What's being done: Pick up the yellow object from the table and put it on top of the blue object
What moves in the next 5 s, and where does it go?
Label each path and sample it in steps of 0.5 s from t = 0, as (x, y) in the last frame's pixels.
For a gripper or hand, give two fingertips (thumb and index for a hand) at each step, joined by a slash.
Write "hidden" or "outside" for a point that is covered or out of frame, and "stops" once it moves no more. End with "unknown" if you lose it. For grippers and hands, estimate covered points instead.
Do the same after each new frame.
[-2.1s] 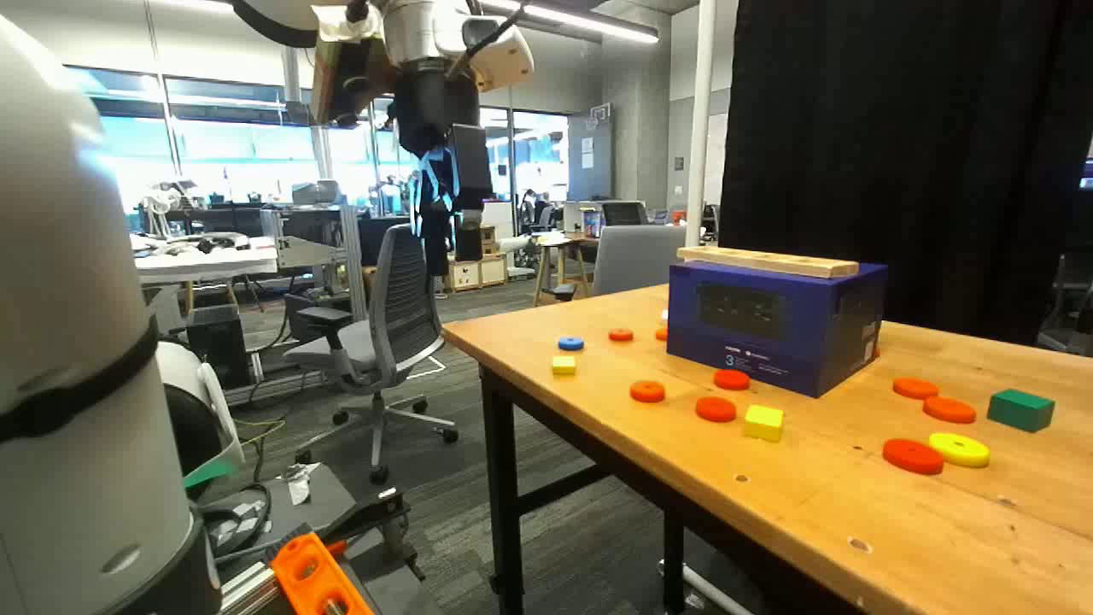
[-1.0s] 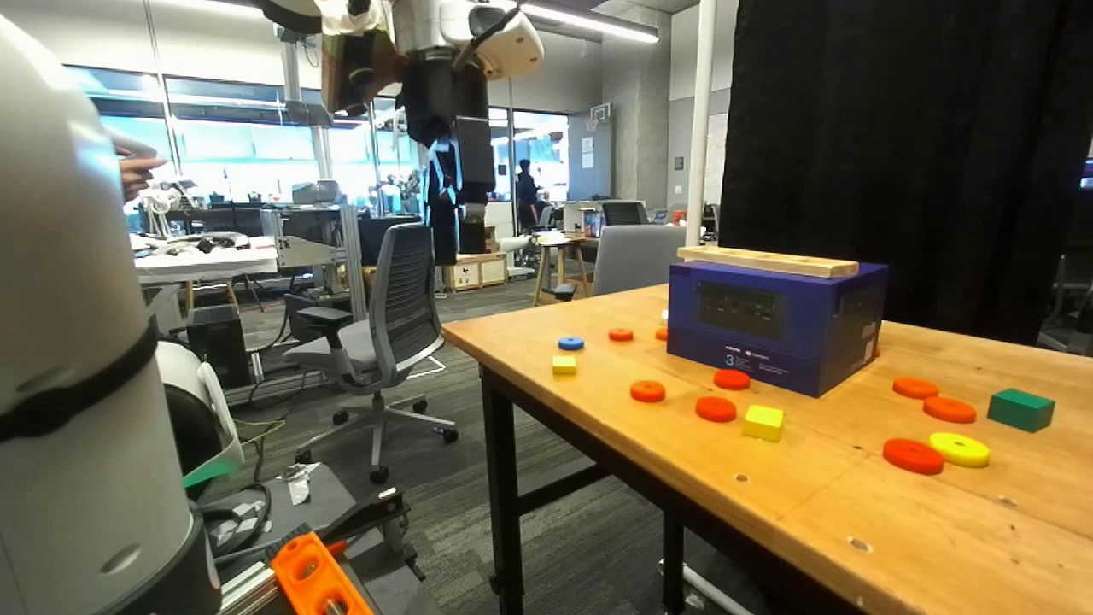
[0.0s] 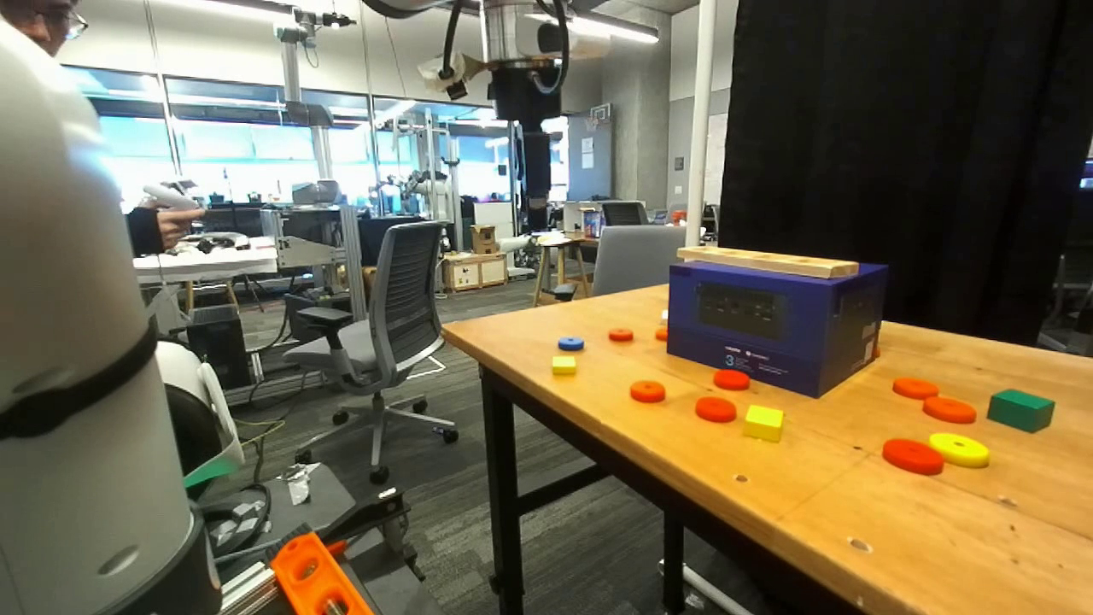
small yellow block: (564, 366) (564, 366) (564, 366) (564, 366) (564, 366) (565, 366) (569, 358) (576, 333) hidden (658, 124) (699, 120)
operator's hand: (184, 205)/(207, 210) (176, 239)/(200, 244) (172, 265)/(194, 271) (167, 275)/(189, 281) (166, 276)/(188, 282) (164, 277)/(187, 283) (164, 248)/(187, 252) (175, 179)/(197, 188) (217, 136)/(231, 142) (254, 141)/(273, 149) (280, 175)/(300, 182)
gripper: (539, 228)/(530, 212) (550, 282)/(543, 265) (567, 329)/(561, 306) (569, 366)/(564, 341) (568, 380)/(564, 353) (571, 376)/(569, 361) (574, 371)/(572, 360) (580, 336)/(579, 326) (616, 232)/(612, 228) (680, 107)/(670, 109) (725, 116)/(707, 121)

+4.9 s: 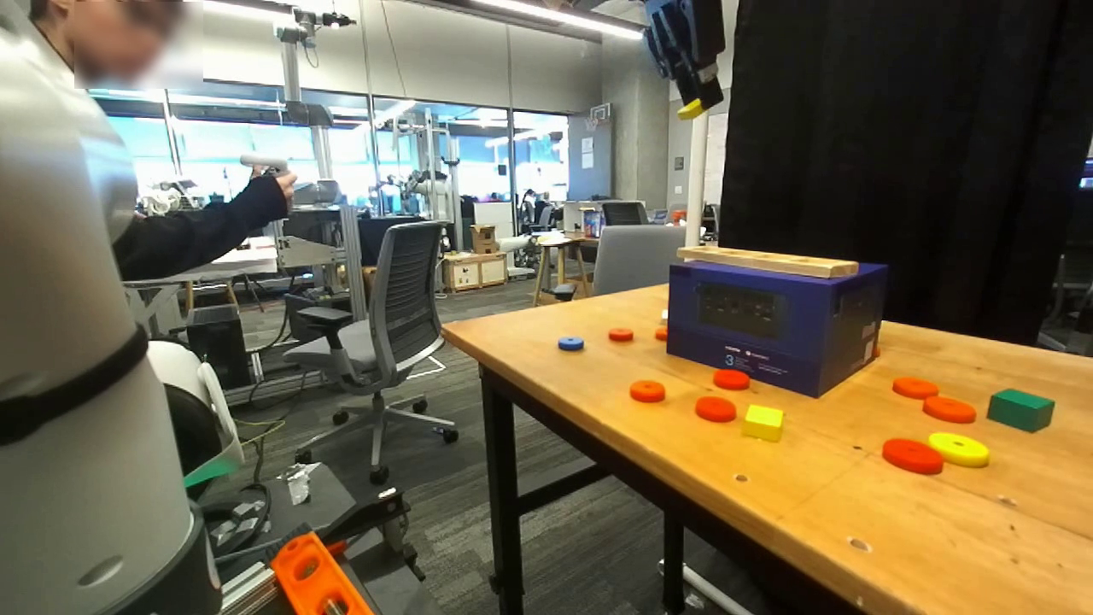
small yellow block: (692, 109) (720, 148) (740, 174) (758, 199) (777, 224) (803, 233) (816, 241) (820, 243) (816, 248) hidden hidden
operator's hand: (275, 169)/(295, 176) (294, 192)/(311, 198) (302, 208)/(319, 215) (309, 225)/(326, 230) (316, 241)/(333, 246) (319, 246)/(336, 252) stops
gripper: (715, 103)/(700, 107) (744, 143)/(719, 148) (765, 180)/(737, 182) (779, 218)/(751, 216) (803, 225)/(773, 224) (828, 235)/(797, 233) (844, 244)/(812, 242) (846, 245)/(814, 243) (843, 250)/(811, 247) (838, 252)/(807, 249) (853, 249)/(793, 244)

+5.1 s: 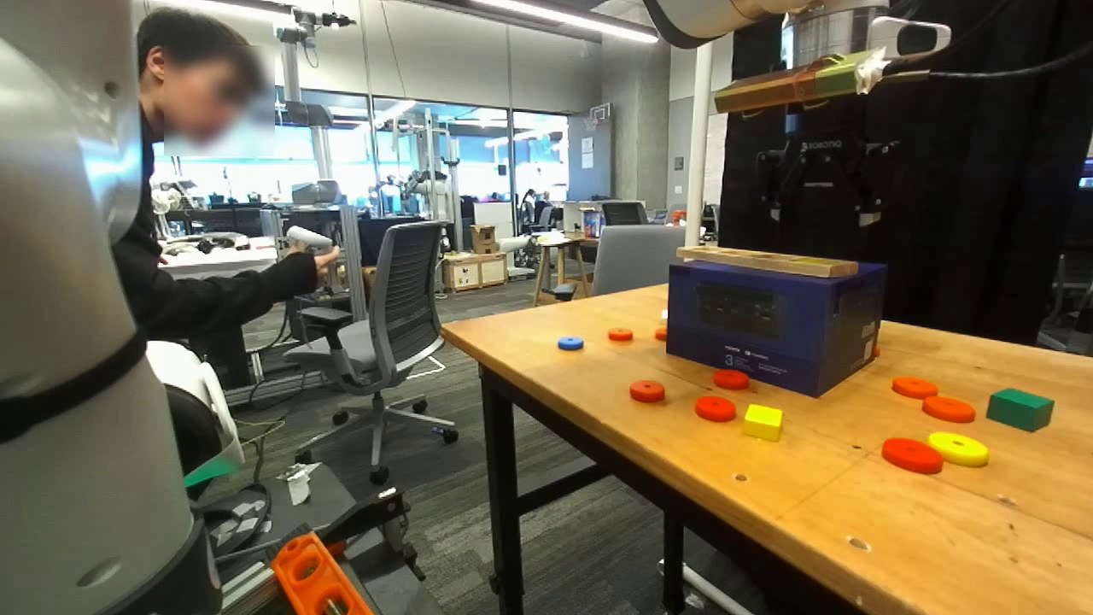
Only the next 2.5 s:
operator's hand: (323, 248)/(340, 253) (274, 182)/(297, 192) outside outside outside outside
gripper: (856, 247)/(790, 241) (858, 230)/(780, 225) (800, 150)/(726, 156) (669, 171)/(612, 172) (562, 231)/(515, 225) (508, 191)/(460, 195)

